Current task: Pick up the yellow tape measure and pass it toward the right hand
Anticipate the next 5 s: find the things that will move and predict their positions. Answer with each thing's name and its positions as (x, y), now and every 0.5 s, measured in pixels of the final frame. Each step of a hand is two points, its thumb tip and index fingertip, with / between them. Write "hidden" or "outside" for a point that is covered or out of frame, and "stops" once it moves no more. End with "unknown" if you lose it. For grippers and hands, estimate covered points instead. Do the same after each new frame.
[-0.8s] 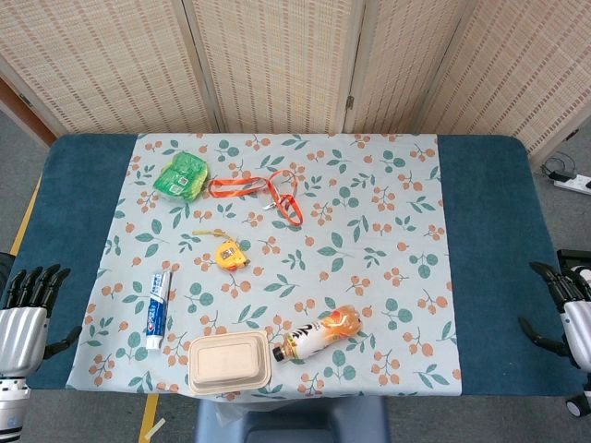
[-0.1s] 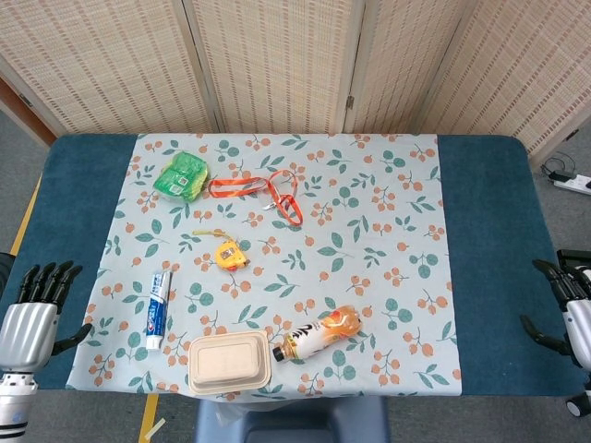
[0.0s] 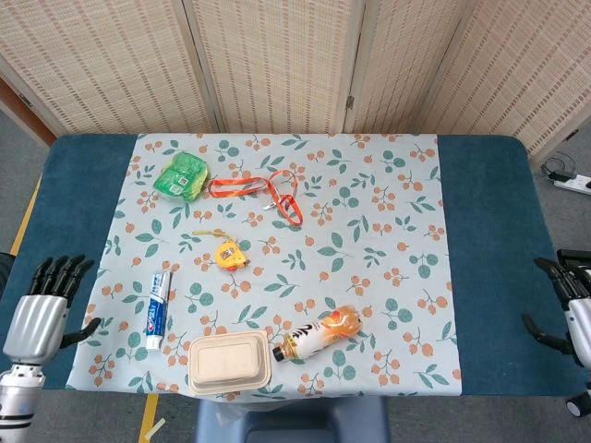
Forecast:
yellow tape measure: (230, 256) (230, 256) (230, 256) (230, 256) (227, 257) (225, 258) (226, 260) (230, 257) (256, 261) (281, 261) (301, 260)
left robot hand: (100, 319)/(93, 261) (164, 300)/(175, 252) (216, 283)/(240, 245) (219, 277)/(243, 242) (212, 275)/(234, 243) (210, 274)/(228, 244) (214, 275)/(230, 247) (222, 272)/(235, 243) (247, 276)/(261, 246) (272, 277)/(286, 245) (294, 278)/(307, 244)
right robot hand: (524, 315)/(535, 259) (528, 317)/(540, 262) (531, 320)/(544, 264) (533, 321)/(546, 267) (532, 322)/(545, 268) (533, 324)/(547, 269) (535, 325)/(549, 271) (529, 322)/(542, 267) (468, 298)/(467, 255) (400, 280)/(394, 249) (342, 266)/(335, 245)

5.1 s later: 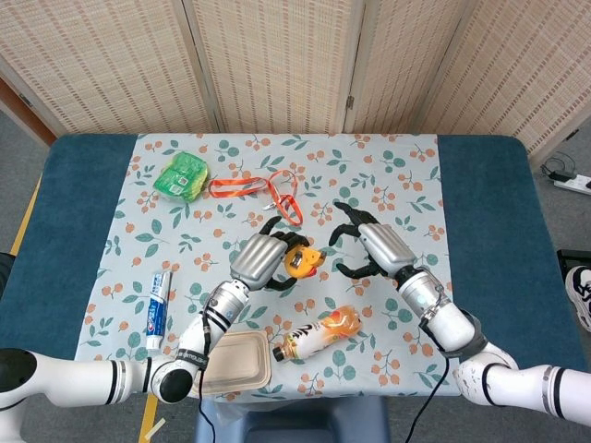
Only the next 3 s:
right robot hand: (337, 265)/(331, 245) (330, 269)/(322, 248) (326, 269)/(319, 250) (327, 272)/(320, 253) (326, 272)/(320, 254) (328, 271)/(330, 266) (327, 270)/(329, 265)

